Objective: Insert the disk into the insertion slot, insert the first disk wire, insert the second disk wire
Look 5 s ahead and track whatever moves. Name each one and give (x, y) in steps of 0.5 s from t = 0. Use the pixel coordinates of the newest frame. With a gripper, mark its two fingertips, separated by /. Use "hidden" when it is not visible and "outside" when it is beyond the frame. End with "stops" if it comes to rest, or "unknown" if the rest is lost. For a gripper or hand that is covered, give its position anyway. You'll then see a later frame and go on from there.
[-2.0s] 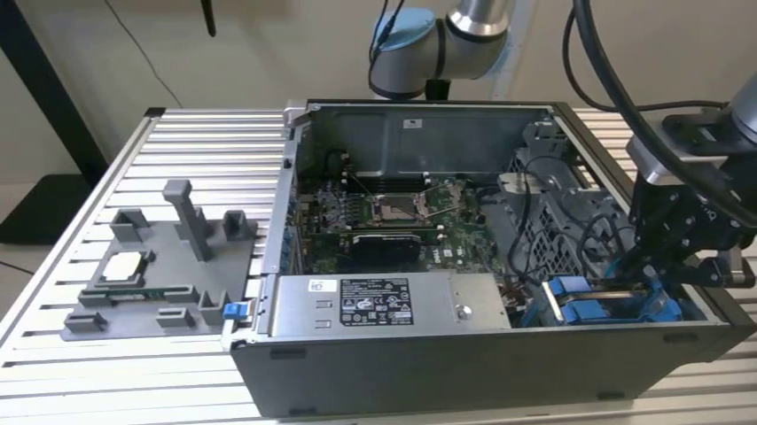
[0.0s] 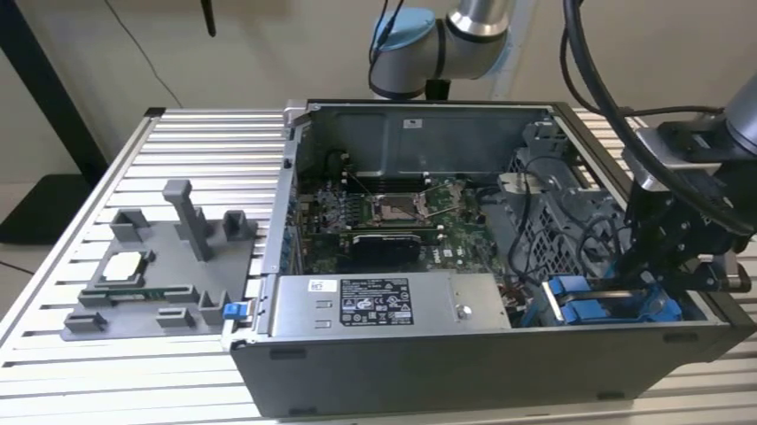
gripper: (617, 234)/(657, 307) (622, 227)/(664, 301) (626, 221)/(669, 295) (631, 215)/(675, 289) (635, 208)/(682, 283) (640, 201)/(688, 276) stops

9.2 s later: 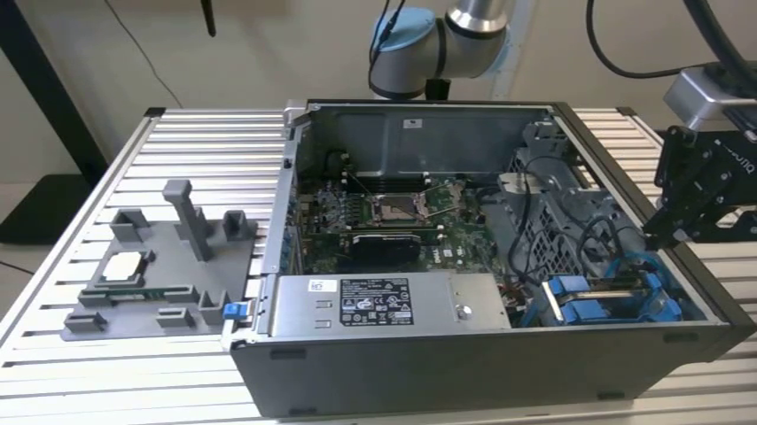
gripper: (645, 196)/(690, 265) (657, 237)/(657, 237) (659, 239)/(659, 239) (661, 241)/(661, 241) (661, 241)/(661, 241) (662, 241)/(662, 241) (665, 236)/(665, 236) (668, 232)/(668, 232) (670, 227)/(670, 227) (669, 225)/(669, 225) (665, 223)/(665, 223)

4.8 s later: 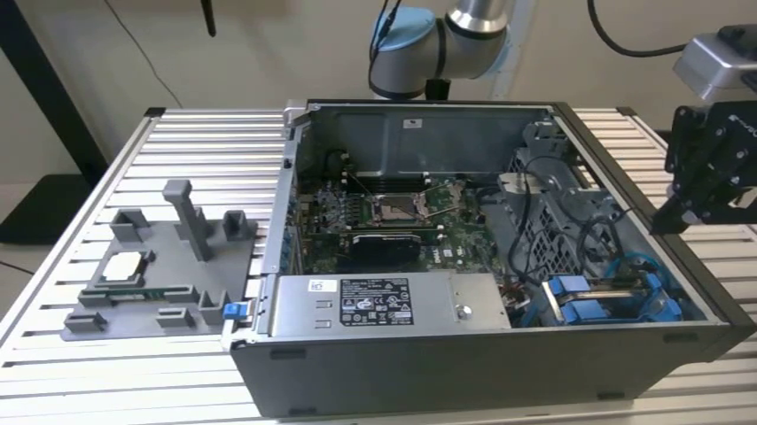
black disk wire: (616, 227) (613, 225) (609, 224) (604, 223) (598, 223) (593, 224) (592, 224) (590, 227) (589, 230) (588, 234) (587, 237)
gripper: (667, 224)/(667, 224) (662, 222)/(662, 222) (655, 222)/(655, 222) (645, 222)/(645, 222) (632, 223)/(632, 223) (621, 223)/(621, 223) (619, 223)/(619, 223) (618, 225)/(618, 225) (616, 232)/(616, 232) (614, 239)/(614, 239) (611, 245)/(611, 245)

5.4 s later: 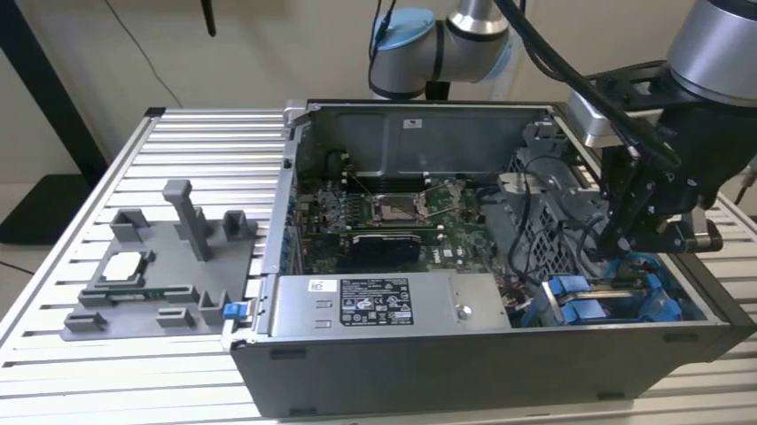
gripper: (610, 250)/(610, 250) (609, 256)/(609, 256) (608, 261)/(608, 261) (610, 266)/(610, 266) stops

